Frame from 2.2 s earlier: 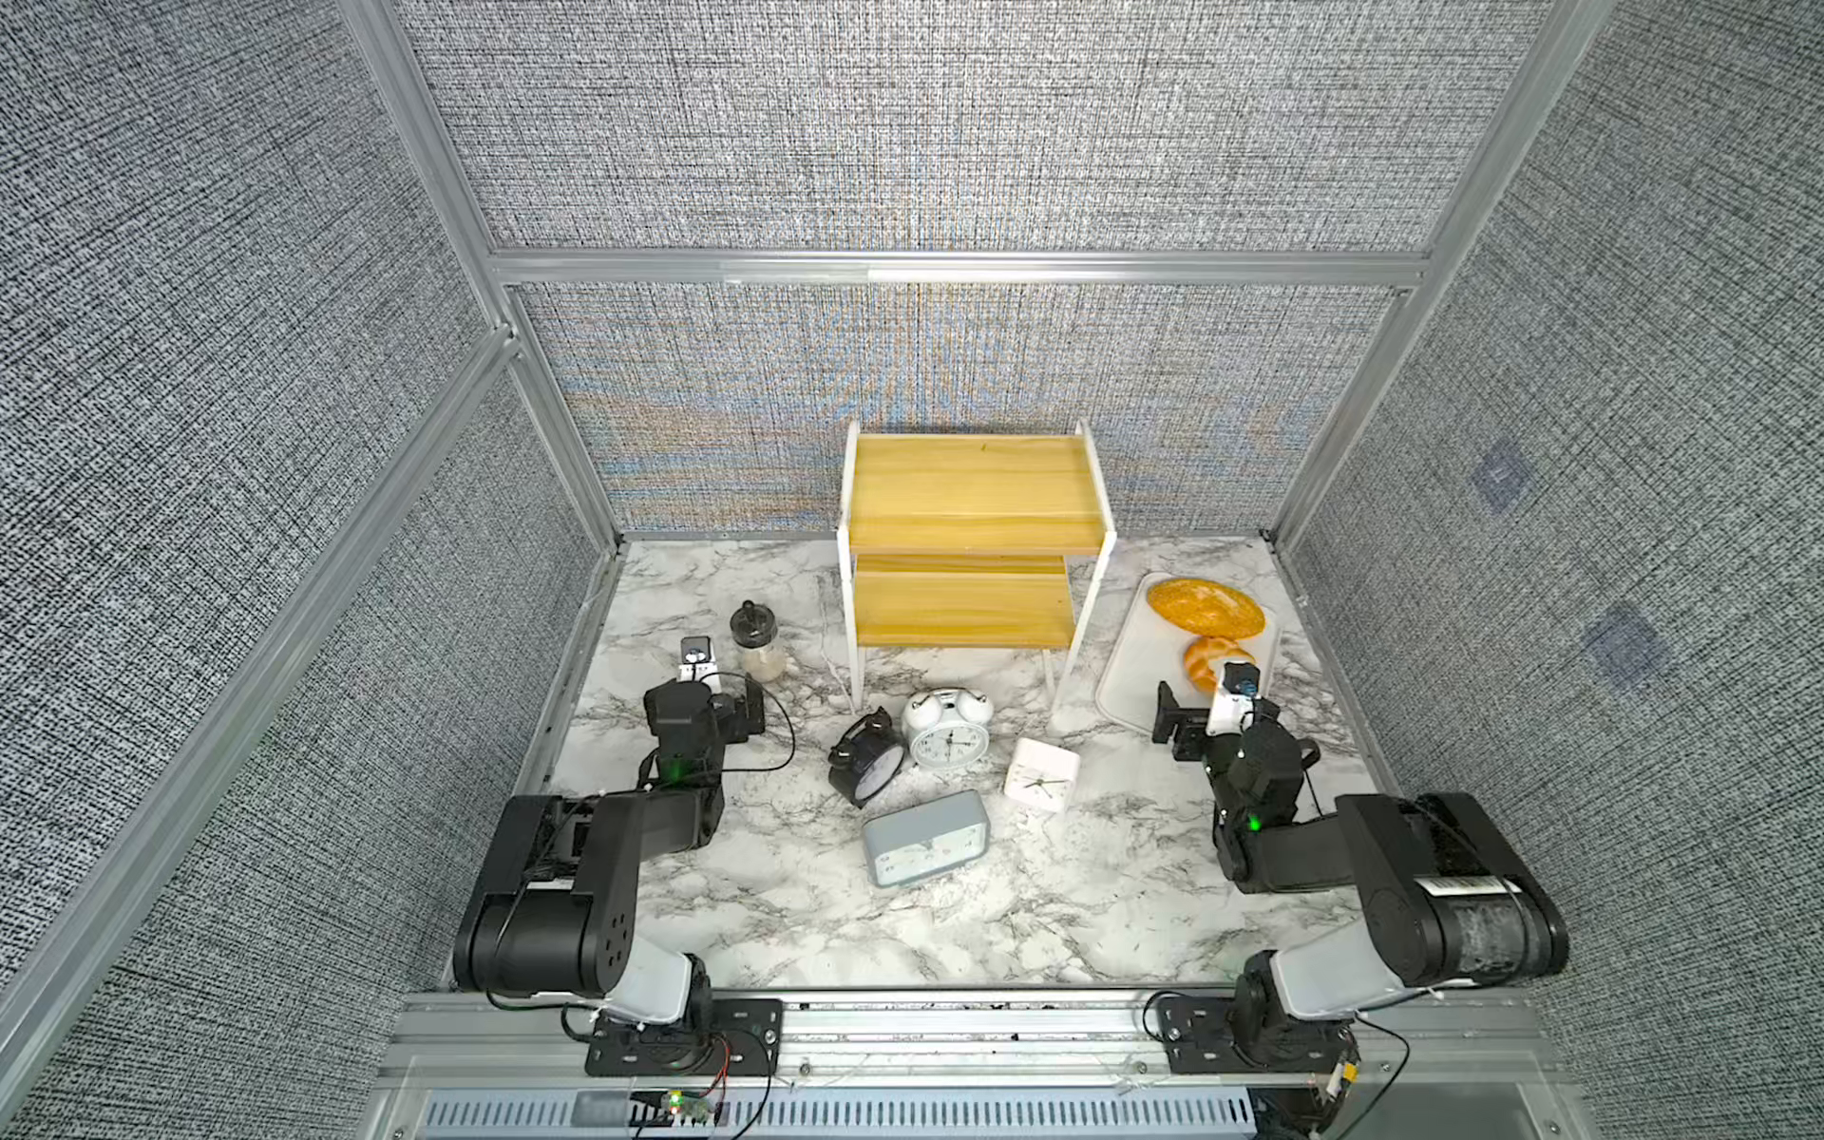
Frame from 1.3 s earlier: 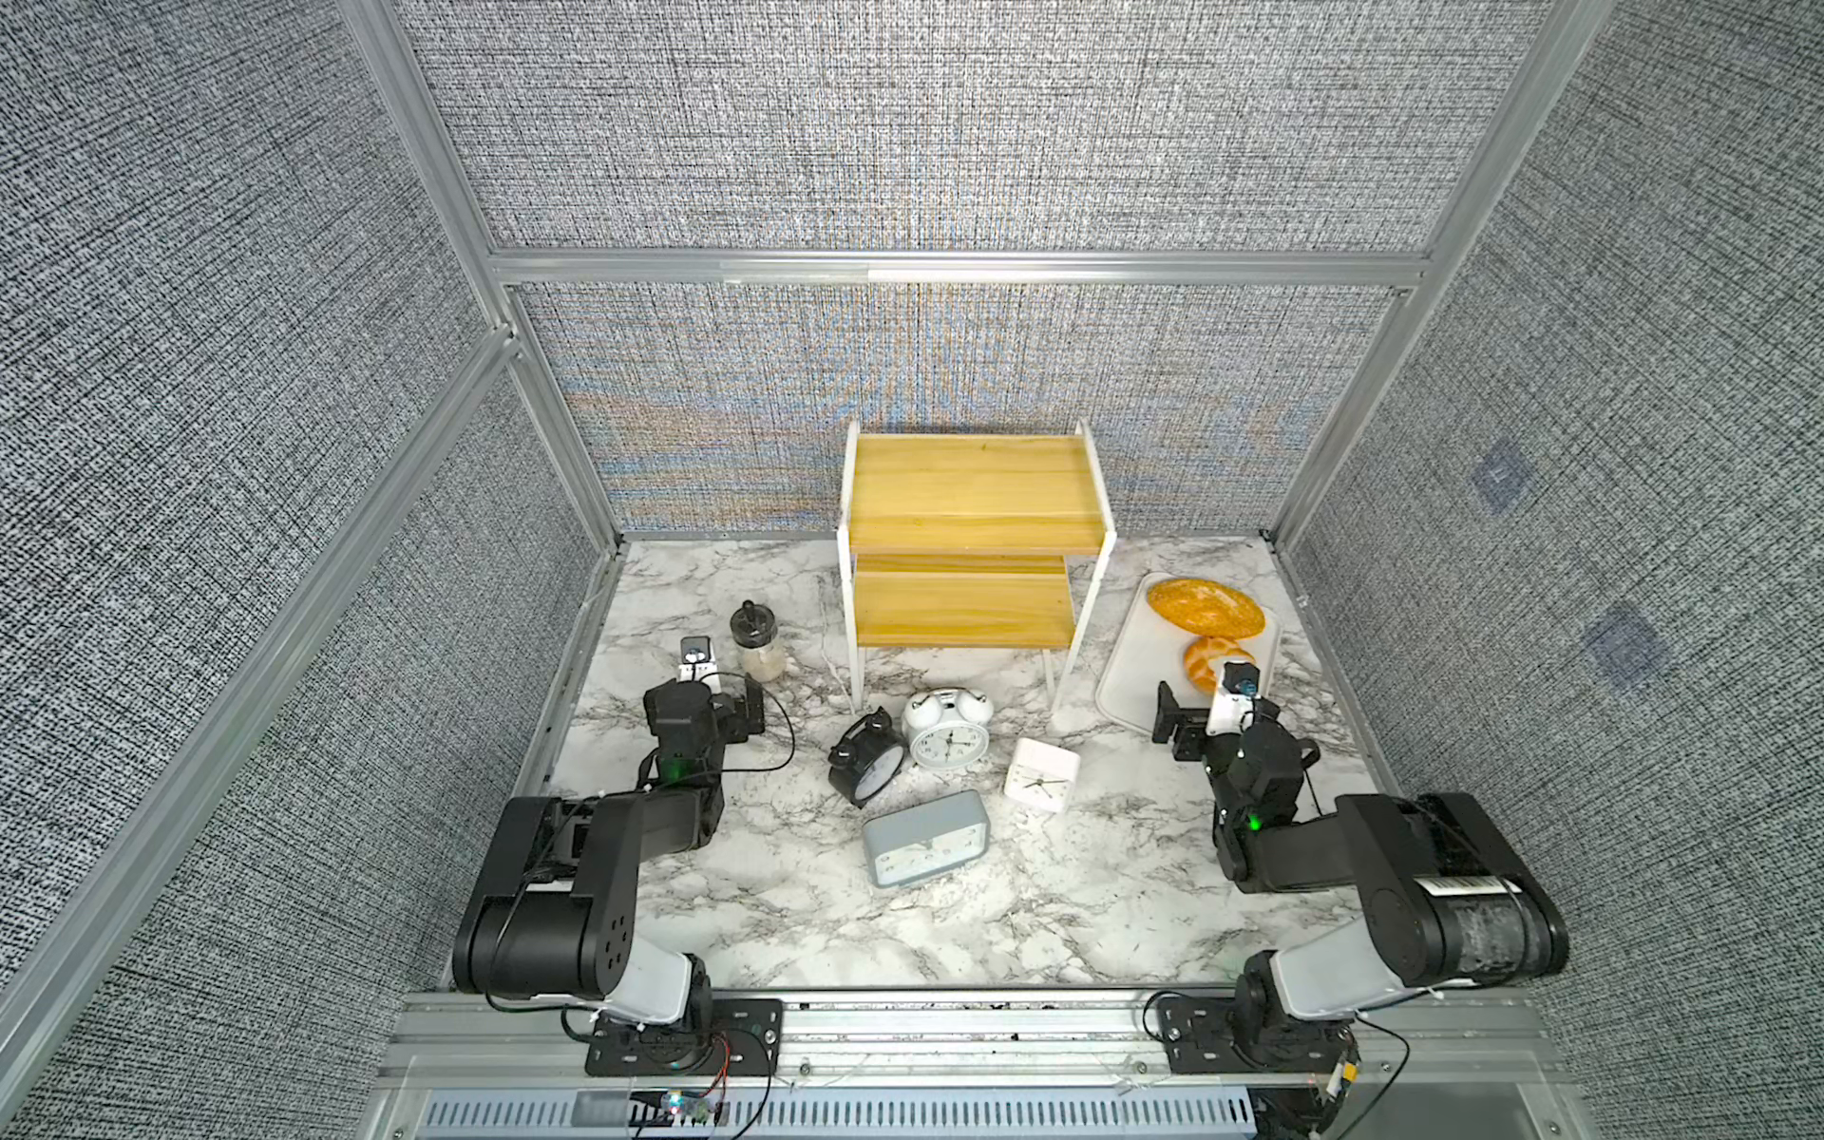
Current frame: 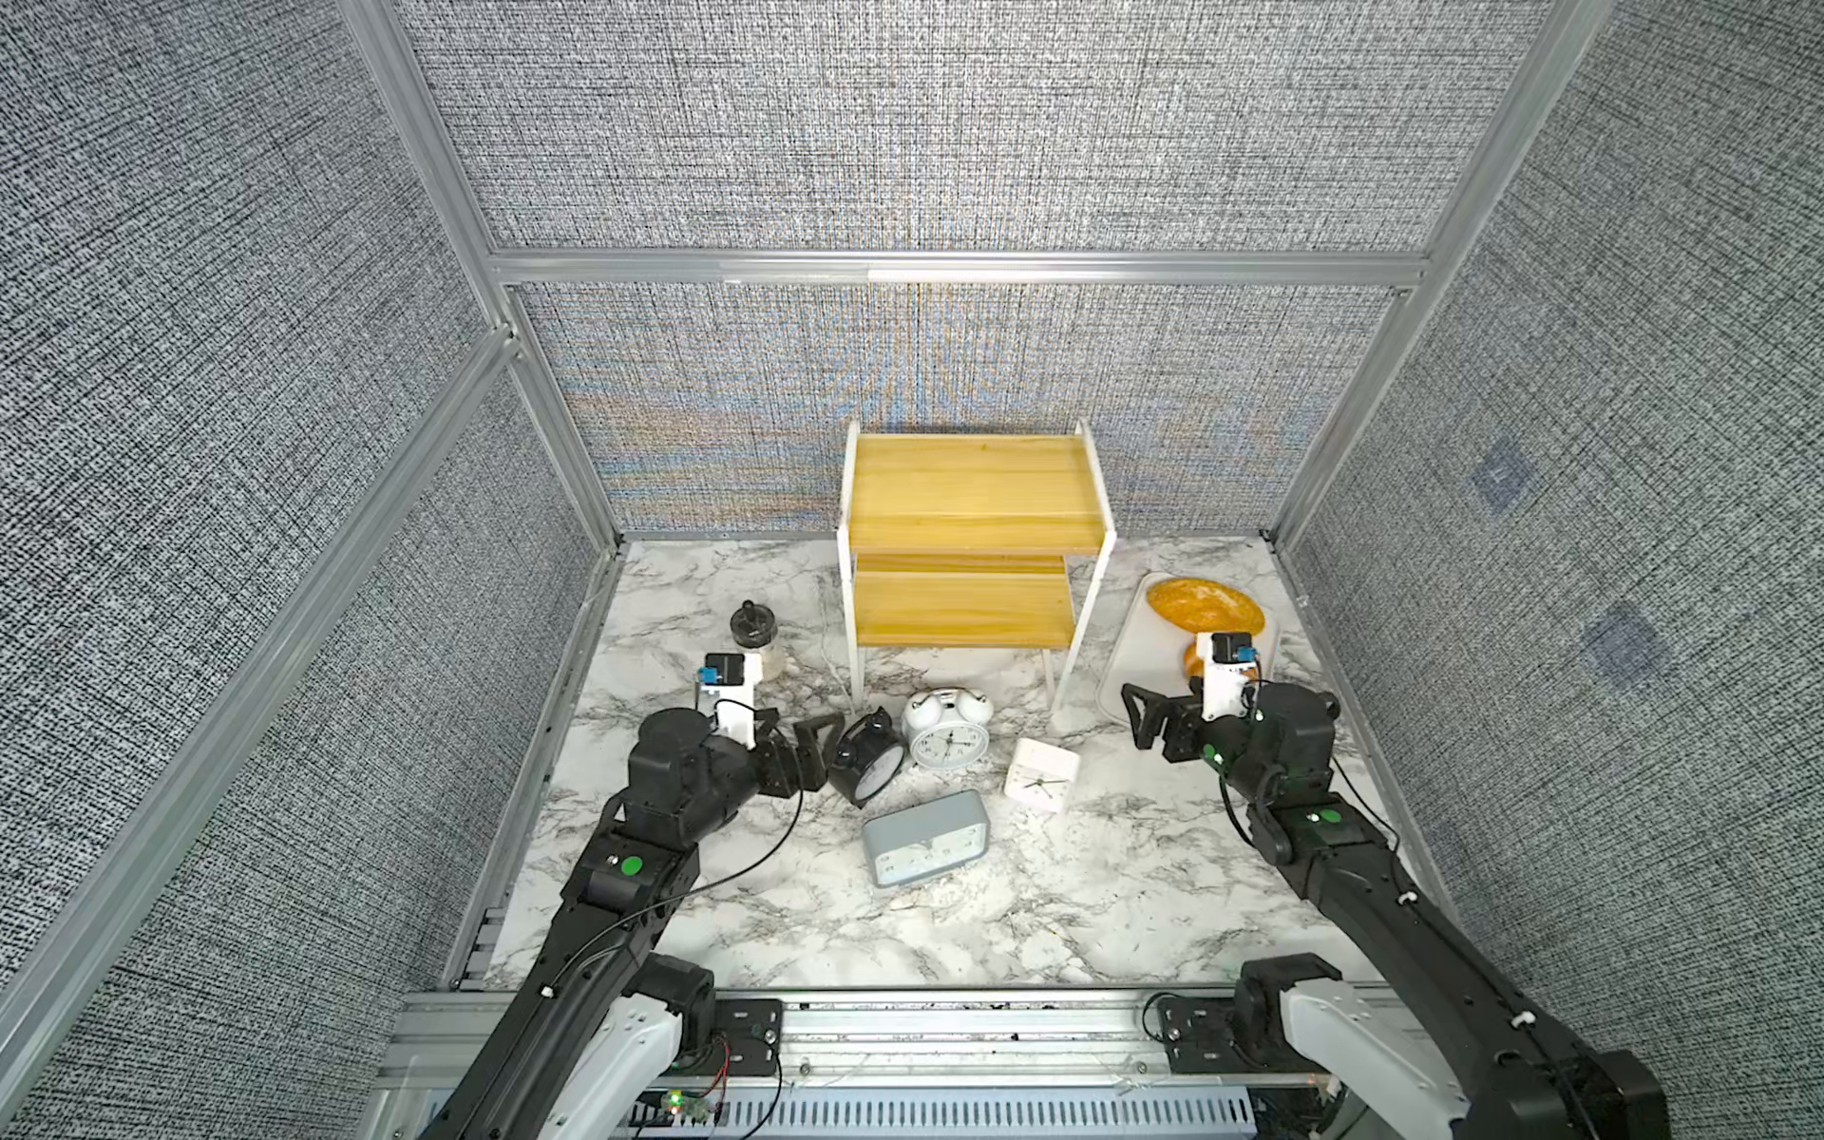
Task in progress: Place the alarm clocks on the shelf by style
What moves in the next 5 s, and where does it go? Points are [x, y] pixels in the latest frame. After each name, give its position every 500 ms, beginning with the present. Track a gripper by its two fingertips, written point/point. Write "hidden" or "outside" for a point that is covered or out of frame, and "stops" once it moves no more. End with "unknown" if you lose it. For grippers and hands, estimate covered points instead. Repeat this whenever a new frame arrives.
grey rectangular alarm clock: [926, 838] [926, 838] [926, 838] [926, 838] [926, 837] [928, 824] [934, 796] [940, 778] [947, 777] stops
robot's left gripper: [776, 712]/[839, 718] [860, 741]/[913, 780] [919, 793]/[951, 838] [909, 798]/[942, 843] [922, 808]/[943, 841] [923, 809]/[941, 838] [924, 756]/[942, 787] [934, 747]/[944, 783] [945, 744]/[953, 779] [947, 750]/[954, 786] [931, 711]/[954, 778]
robot's right gripper: [1125, 688]/[1190, 682] [1070, 738]/[1128, 720] [1059, 752]/[1117, 730] [1062, 748]/[1121, 726] [1064, 747]/[1124, 726] [1060, 753]/[1118, 731] [1036, 780]/[1074, 726] [1009, 792]/[1015, 718] [1001, 796]/[1002, 729] [998, 778]/[999, 745] [1004, 783]/[1005, 748]

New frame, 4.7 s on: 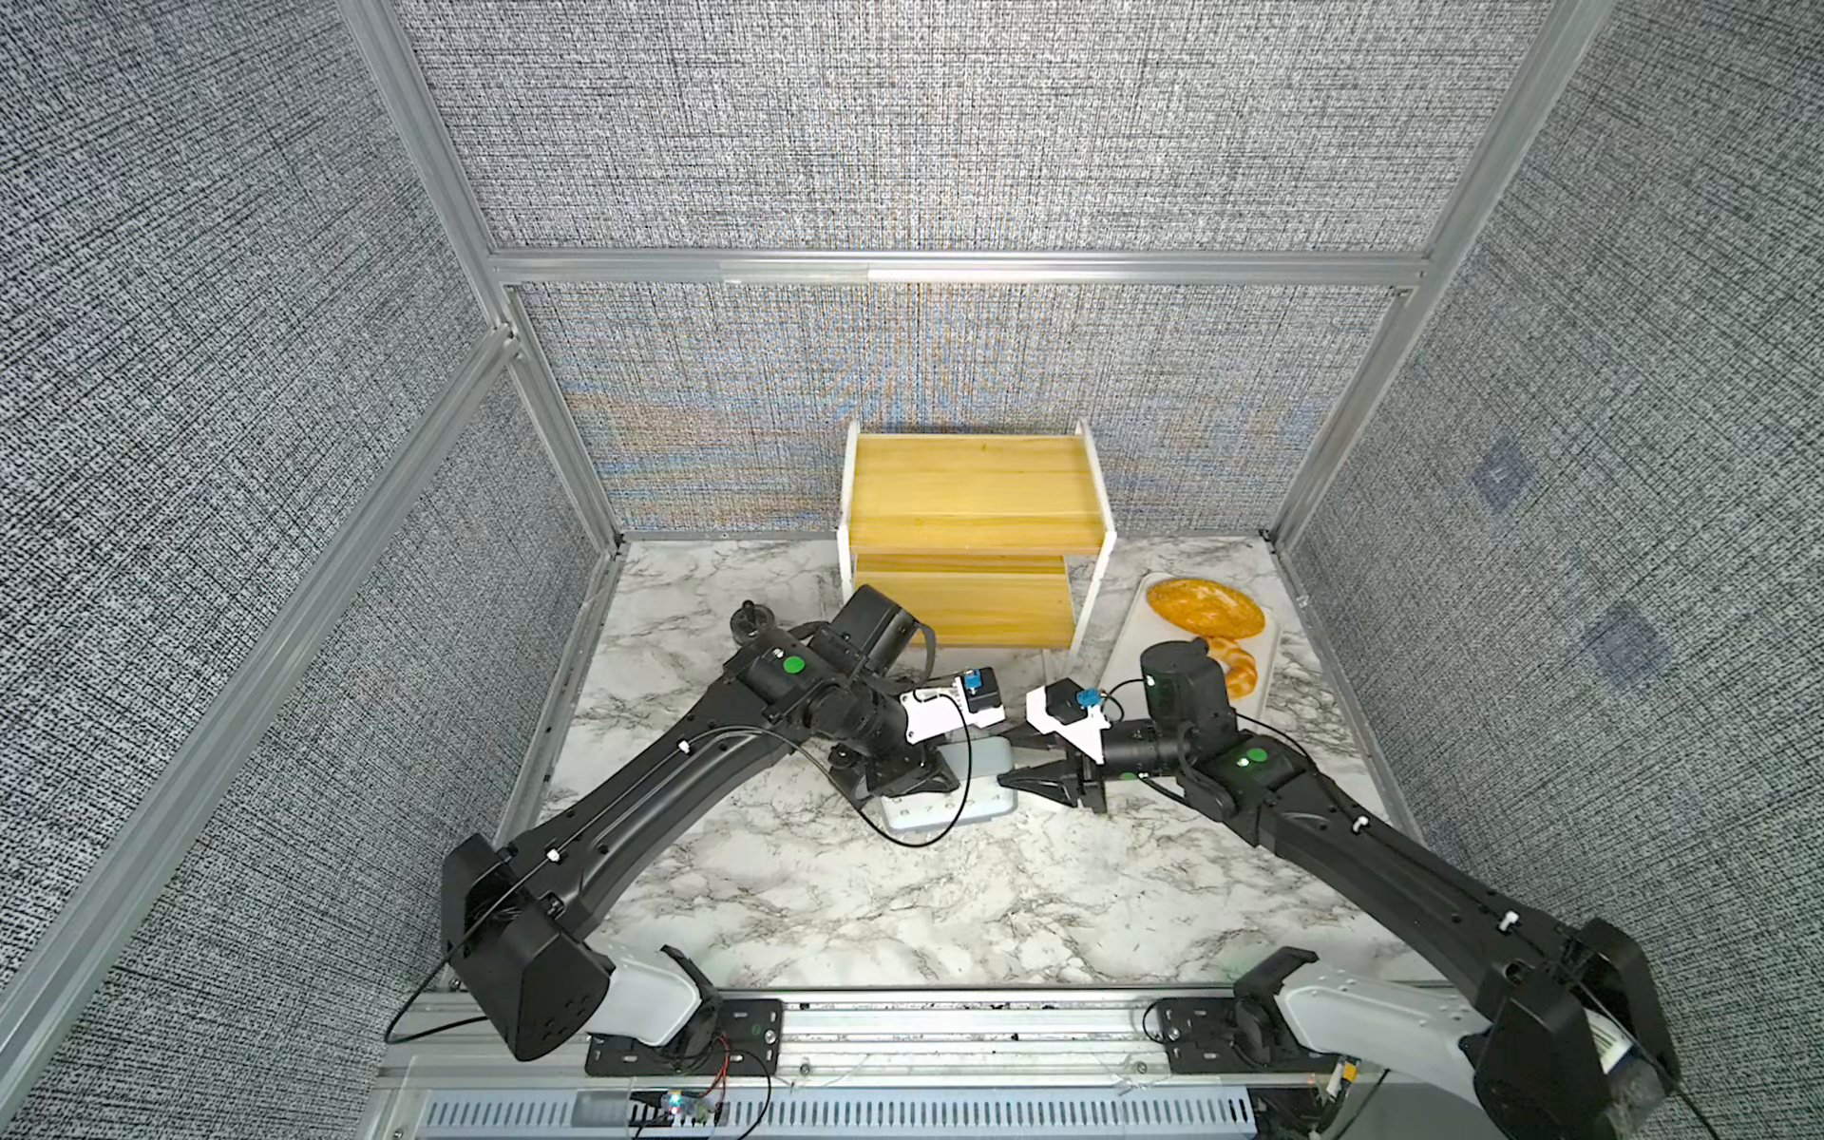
grey rectangular alarm clock: [949, 781] [966, 772] [992, 721] [998, 724] [990, 726] [989, 727] [989, 727] [964, 706] [933, 681] [883, 666] [828, 654]
robot's left gripper: [946, 750]/[953, 786] [901, 685]/[936, 755] [885, 679]/[925, 745] [901, 689]/[927, 764] [917, 696]/[932, 763] [922, 712]/[931, 769] [925, 720]/[930, 751] [915, 715]/[924, 751] [871, 691]/[892, 725] [819, 693]/[848, 721] [765, 699]/[801, 720]
robot's right gripper: [998, 779]/[999, 744] [1018, 772]/[1021, 738] [1048, 725]/[1055, 692] [1061, 726]/[1064, 688] [1056, 731]/[1057, 693] [1053, 725]/[1055, 688] [1053, 726]/[1055, 689] [1051, 723]/[1062, 666] [1086, 657]/[1136, 618] [1087, 599]/[1128, 579] [1079, 573]/[1108, 562]

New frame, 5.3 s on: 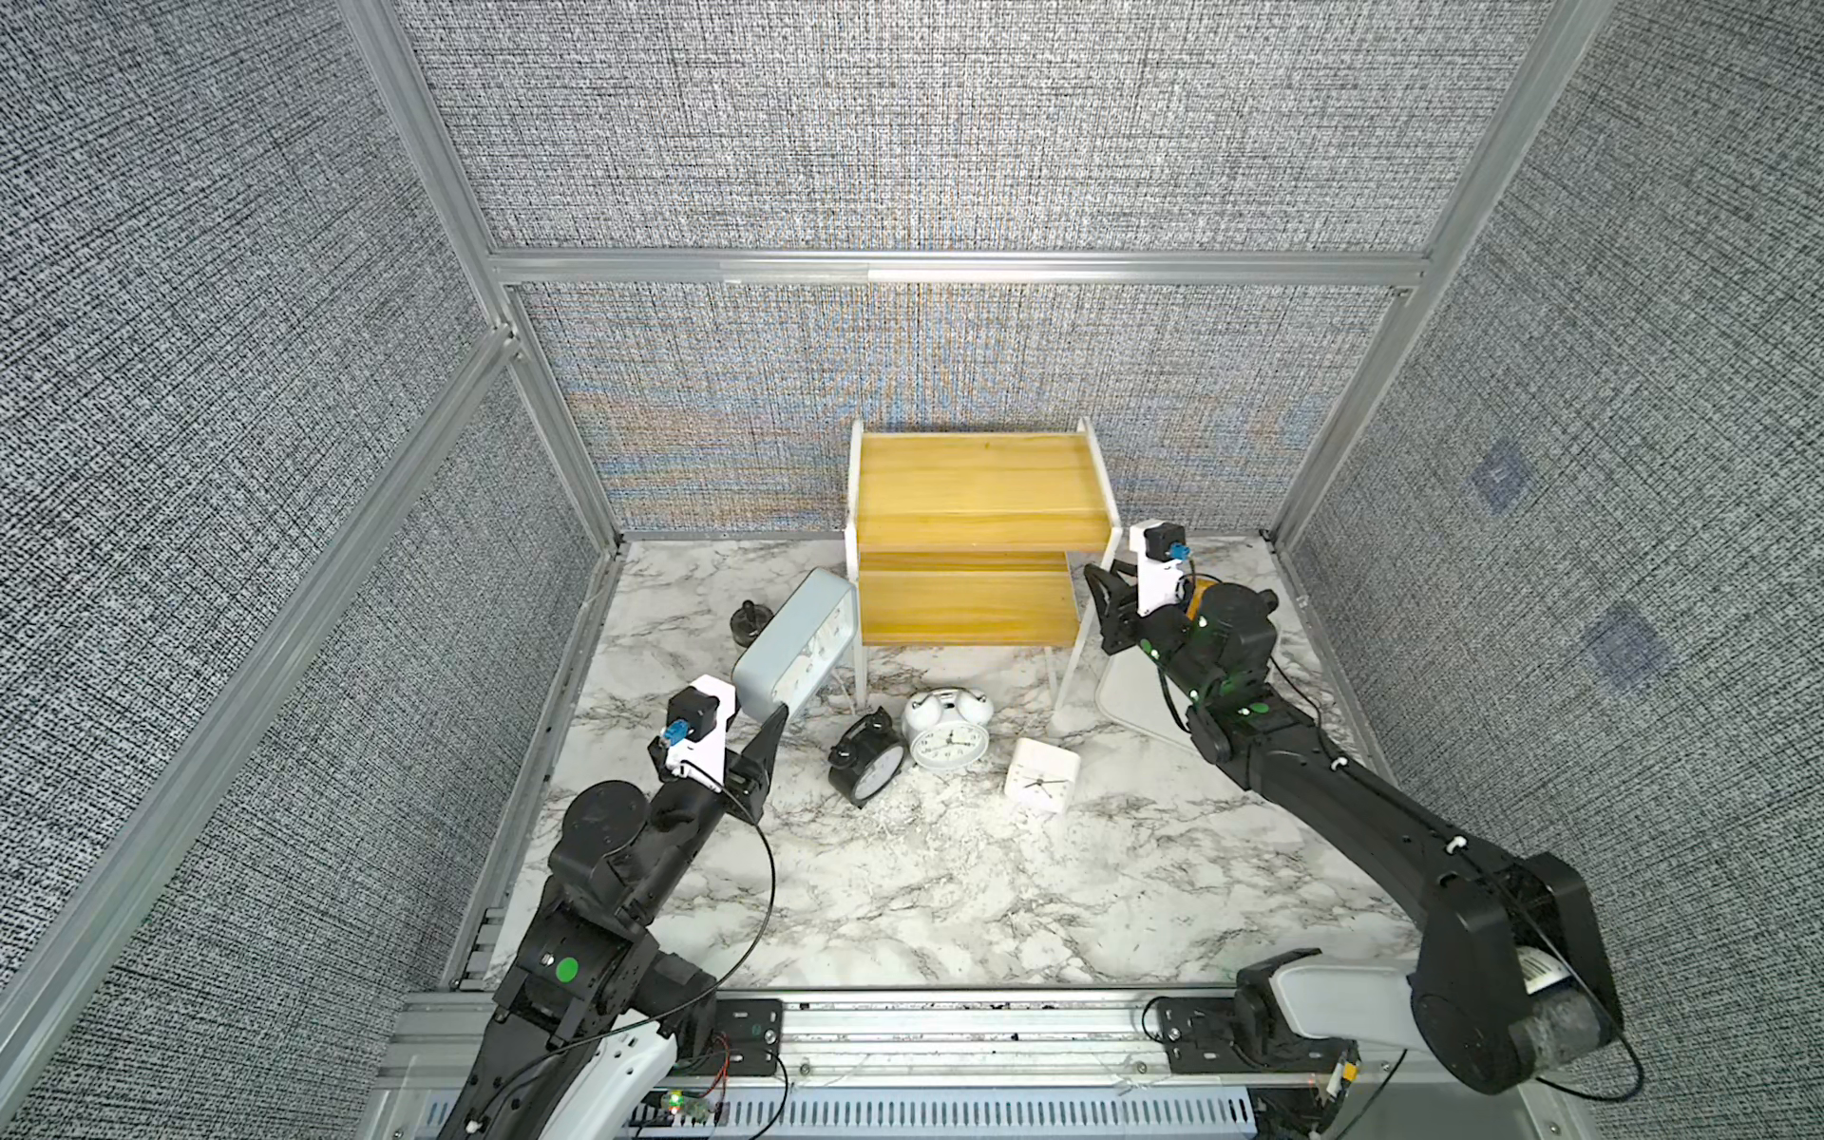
grey rectangular alarm clock: [795, 647] [765, 617] [764, 587] [803, 574] [836, 582] [875, 589] [909, 592] [926, 591] stops
robot's left gripper: [747, 691]/[784, 707] [727, 671]/[767, 681] [717, 626]/[751, 632] [762, 595]/[787, 611] [788, 590]/[806, 610] [820, 584]/[834, 606] [856, 581]/[866, 604] [877, 579]/[886, 602] stops

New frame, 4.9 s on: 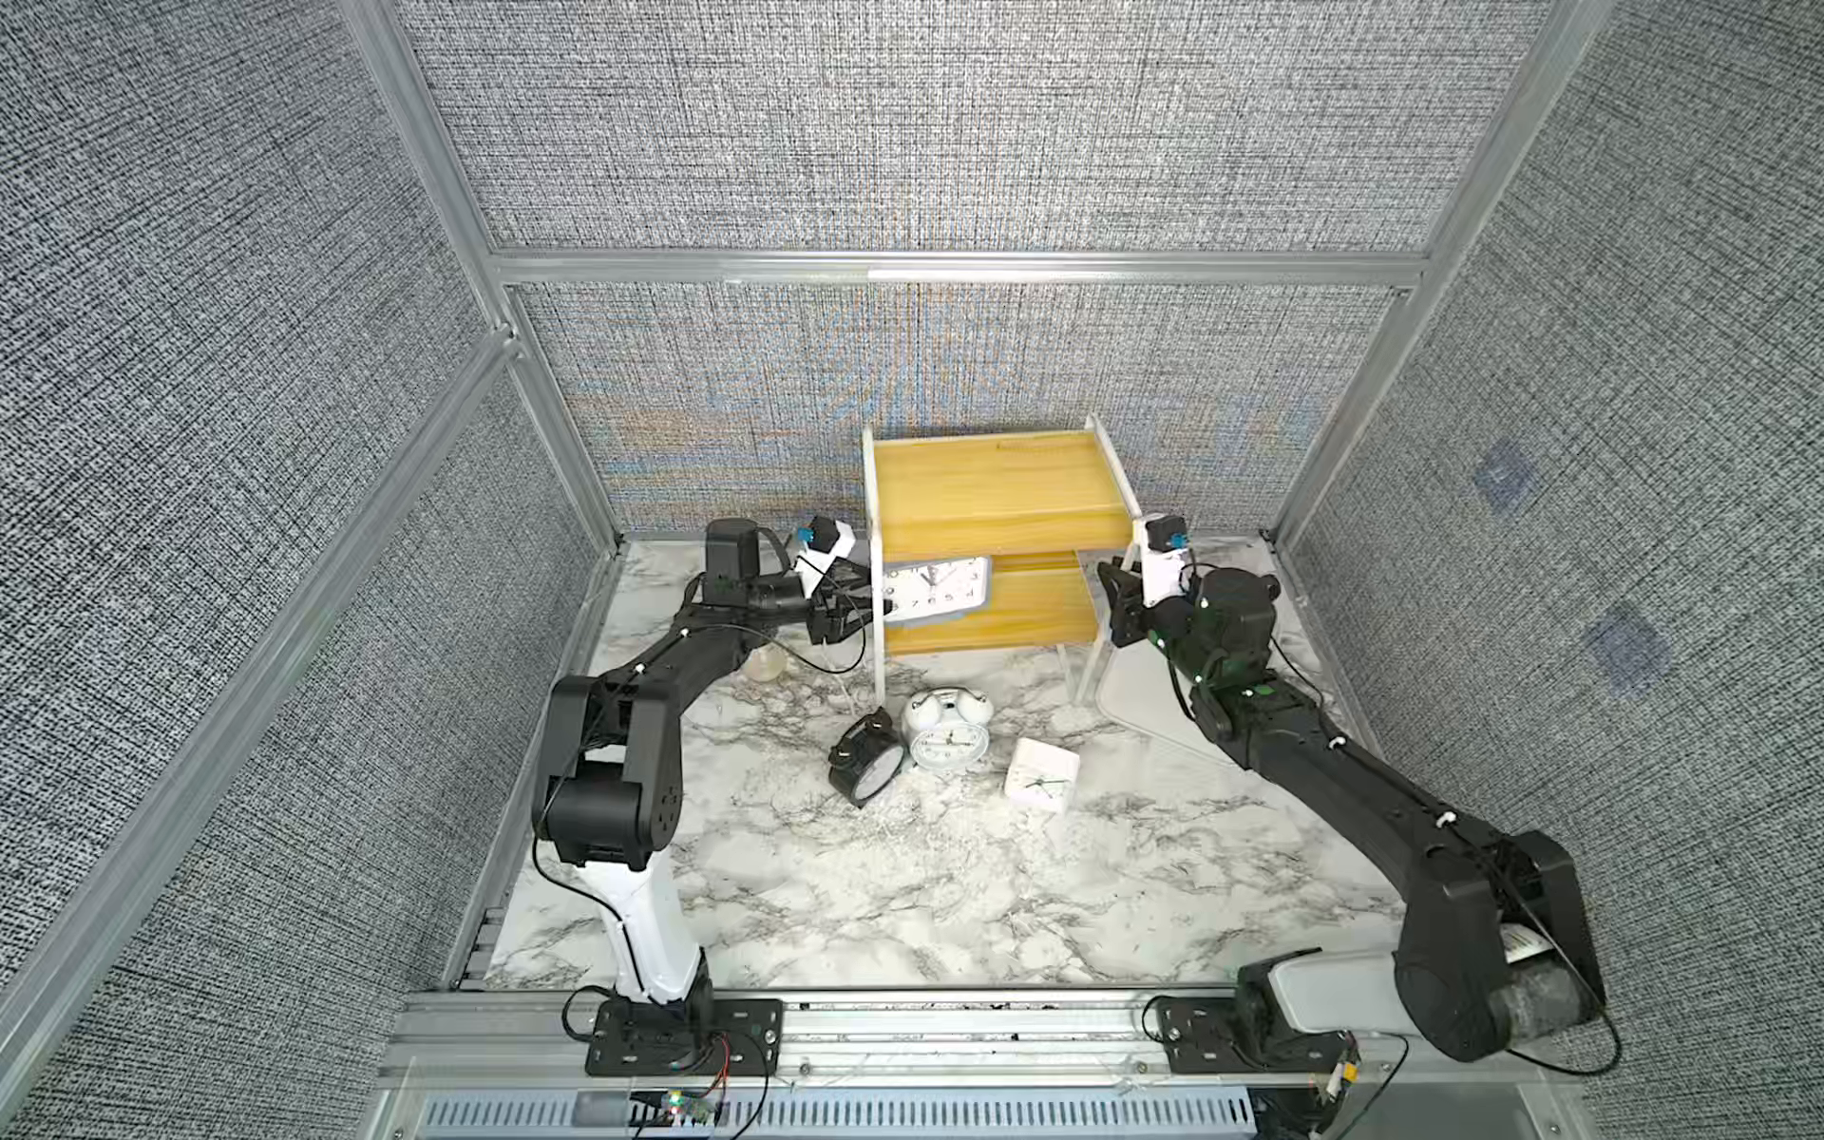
robot's left gripper: [879, 576]/[891, 607] [879, 563]/[891, 593] [877, 572]/[889, 604] [866, 568]/[882, 599] [869, 565]/[884, 594] [873, 573]/[884, 602] [863, 568]/[878, 601] [822, 576]/[852, 610] [750, 589]/[807, 611] [756, 637]/[810, 652] [764, 658]/[815, 672]
robot's right gripper: [1102, 566]/[1116, 561] [1102, 567]/[1115, 563] [1101, 568]/[1114, 563] [1100, 568]/[1114, 563] [1099, 569]/[1113, 564] [1099, 568]/[1113, 564] [1099, 568]/[1113, 564] [1088, 578]/[1135, 563] [1106, 614]/[1162, 600] [1094, 714]/[1144, 694] [1057, 768]/[1100, 739]

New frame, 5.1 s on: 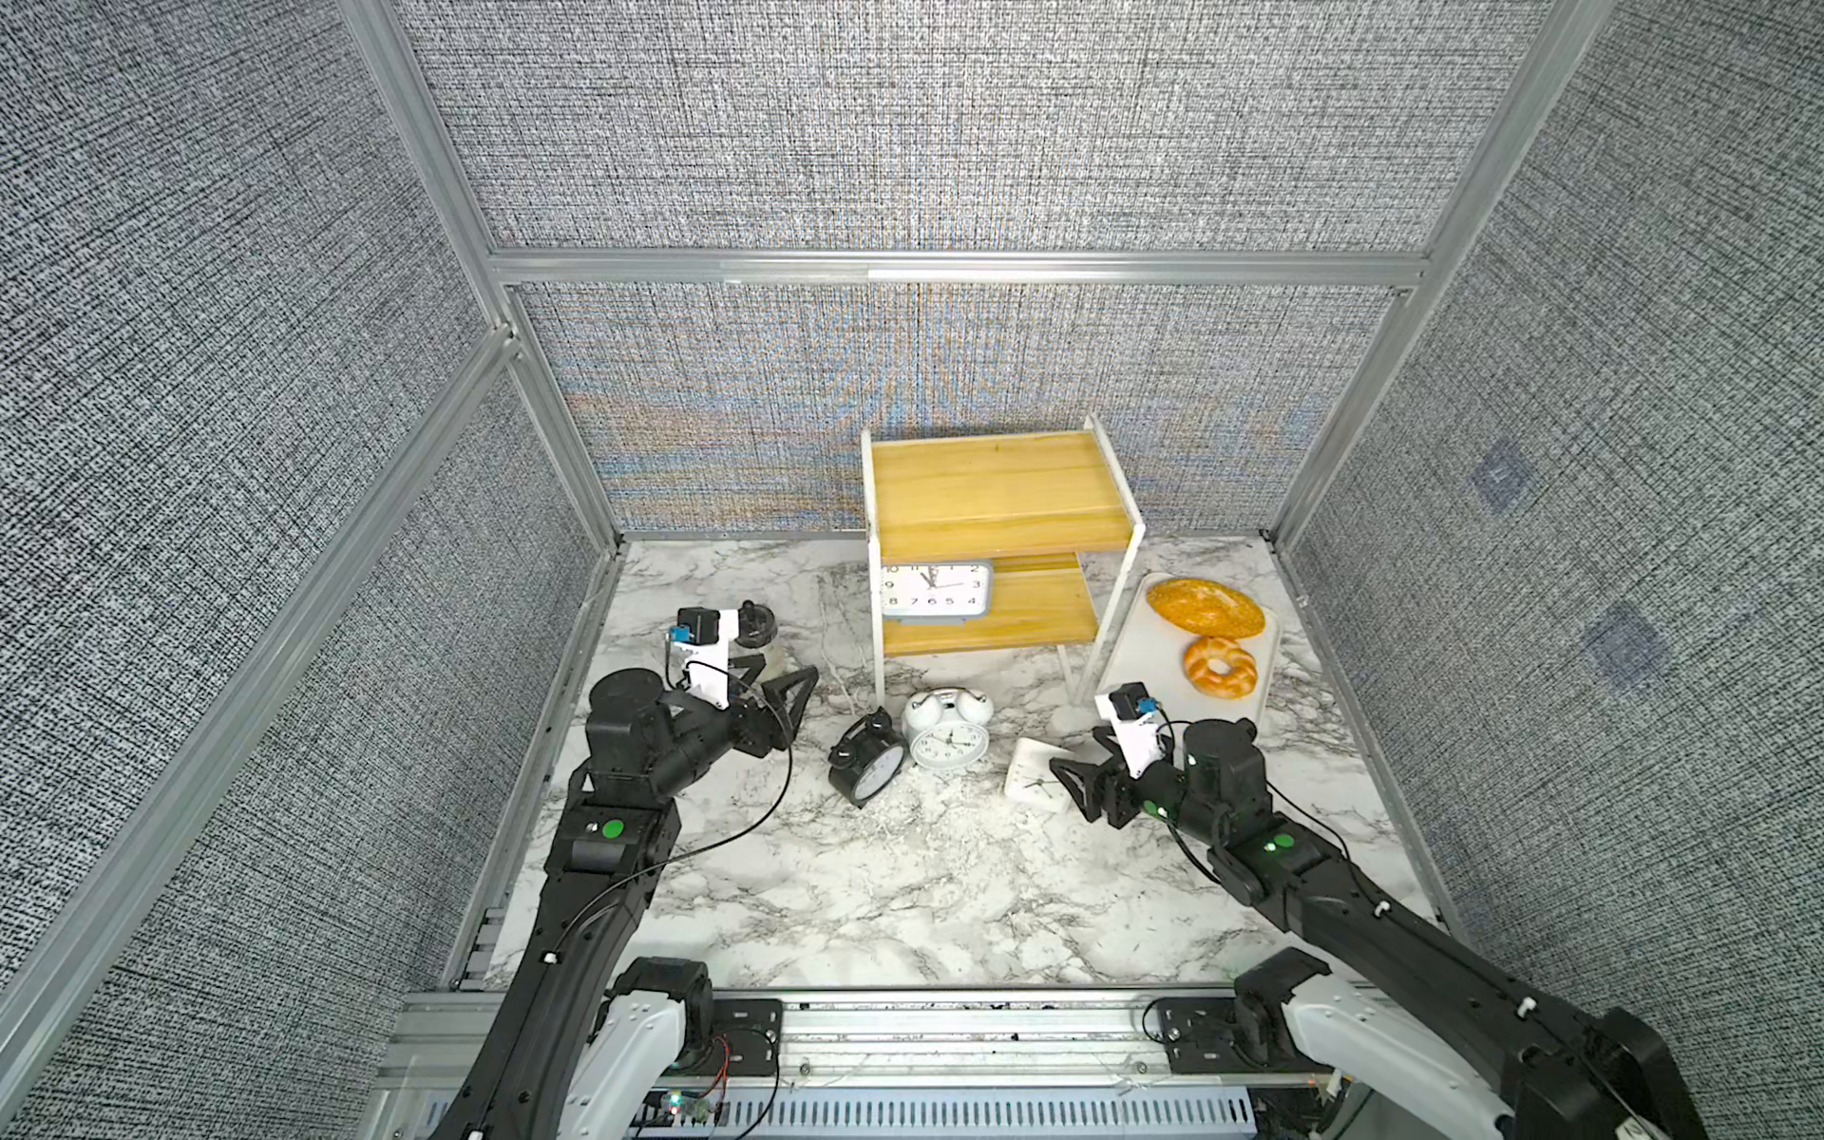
small white square alarm clock: [1040, 775] [1040, 775] [1039, 774] [1036, 770] [1019, 768] [989, 784] [985, 791] [984, 795] [986, 795] [987, 782] [994, 731]
robot's left gripper: [764, 659]/[815, 673] [766, 663]/[817, 676] [770, 664]/[819, 678] [771, 664]/[821, 677] [838, 677]/[879, 712] [945, 704]/[962, 760] [964, 735]/[955, 797] [976, 741]/[968, 794] [975, 746]/[970, 789] [973, 751]/[969, 781] [972, 697]/[981, 729]
robot's right gripper: [1051, 763]/[1093, 734] [1033, 771]/[1073, 737] [1039, 781]/[1079, 746] [1045, 776]/[1065, 758] [1033, 769]/[1054, 748] [1005, 789]/[1019, 760] [1002, 802]/[1014, 770] [1001, 804]/[1012, 772] [1001, 803]/[1014, 770] [1001, 798]/[1014, 766] [1020, 771]/[1071, 709]

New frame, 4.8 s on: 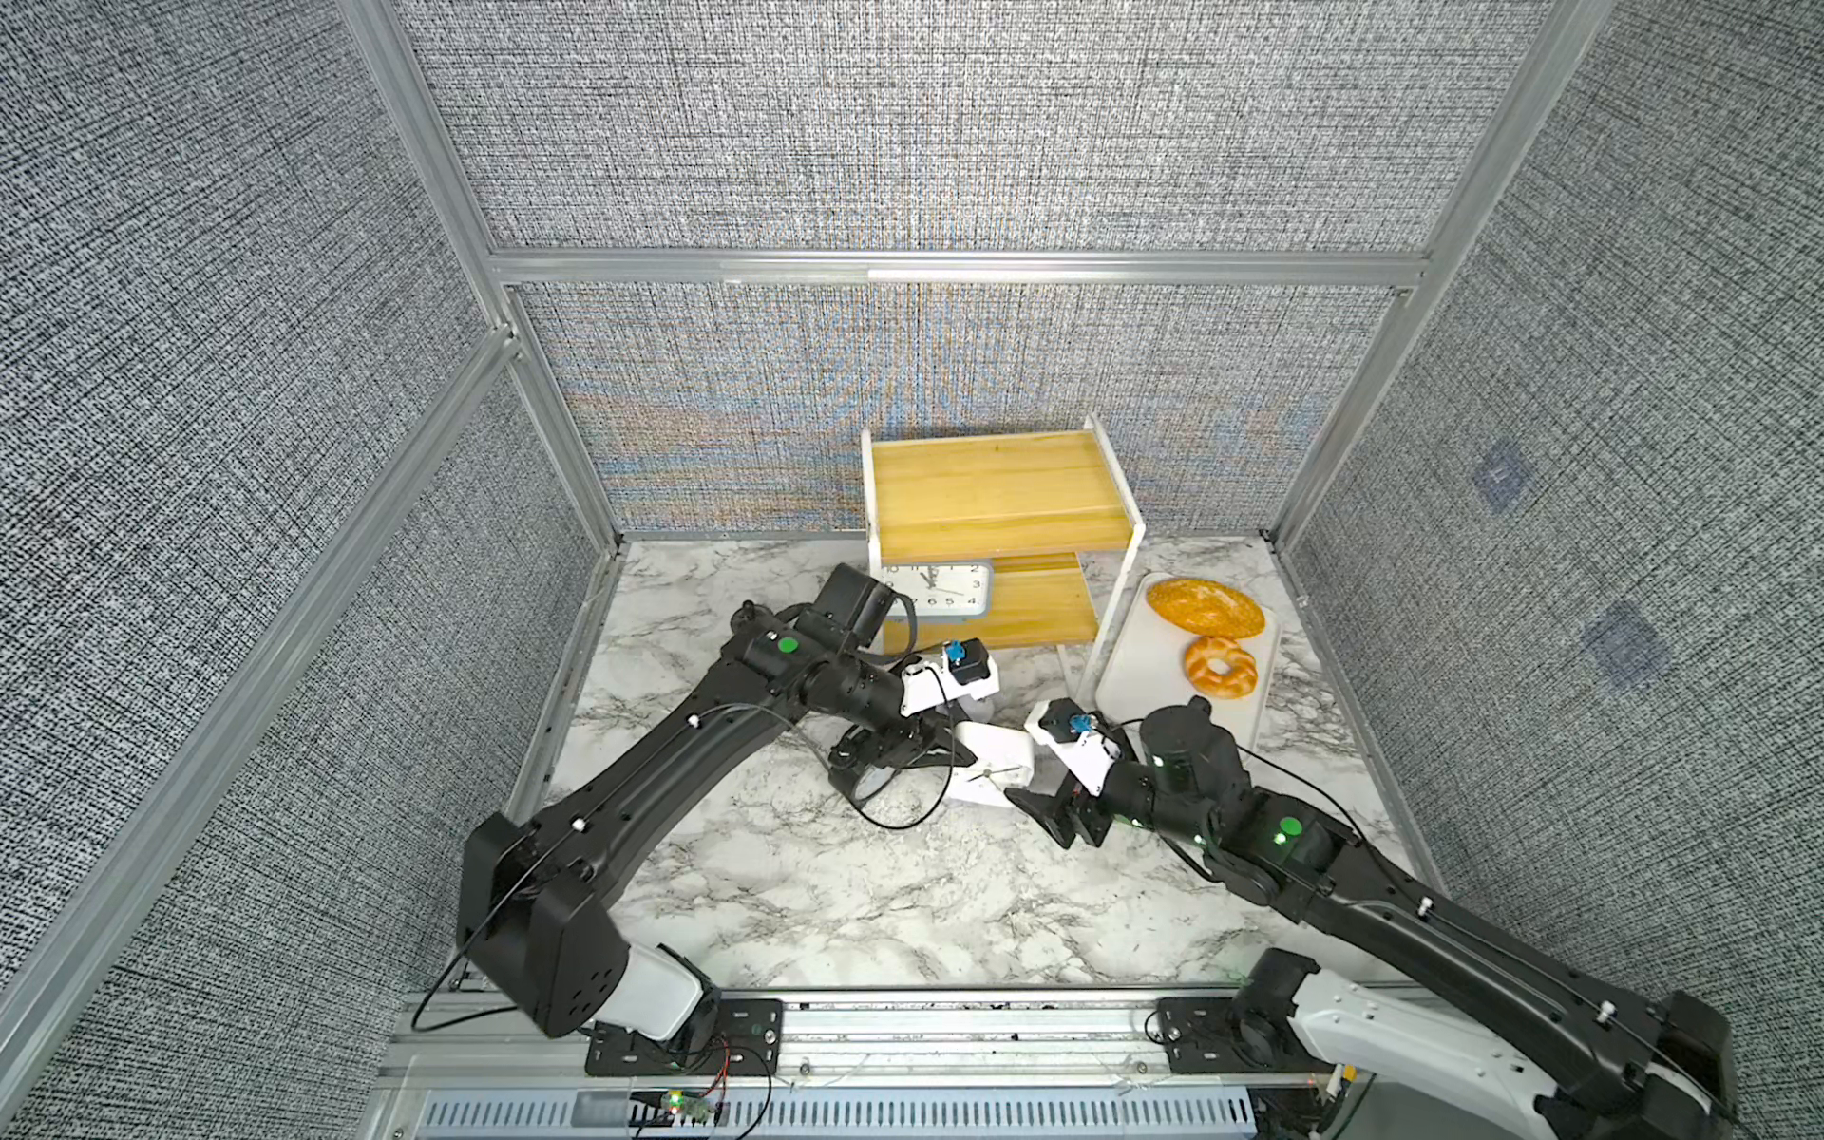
small white square alarm clock: [989, 764] [1000, 694] [1017, 682] [1031, 678] [1036, 681] [1038, 687] [1040, 692] [1056, 673] [1052, 638] [1049, 614] [1047, 604]
robot's left gripper: [970, 729]/[971, 761] [966, 669]/[985, 692] [975, 666]/[1001, 684] [994, 663]/[1020, 682] [1001, 672]/[1026, 691] [1012, 678]/[1036, 698] [1006, 679]/[1031, 700] [919, 657]/[967, 686] [802, 663]/[871, 694] [761, 672]/[836, 701] [762, 675]/[835, 707]
robot's right gripper: [1007, 793]/[1042, 733] [1022, 740]/[1082, 690] [1013, 725]/[1078, 682] [1008, 719]/[1077, 677] [1010, 719]/[1080, 678] [1010, 714]/[1073, 676] [1008, 715]/[1069, 678] [1023, 702]/[1086, 673] [1014, 646]/[1079, 626] [1016, 620]/[1080, 604] [1013, 611]/[1076, 599]

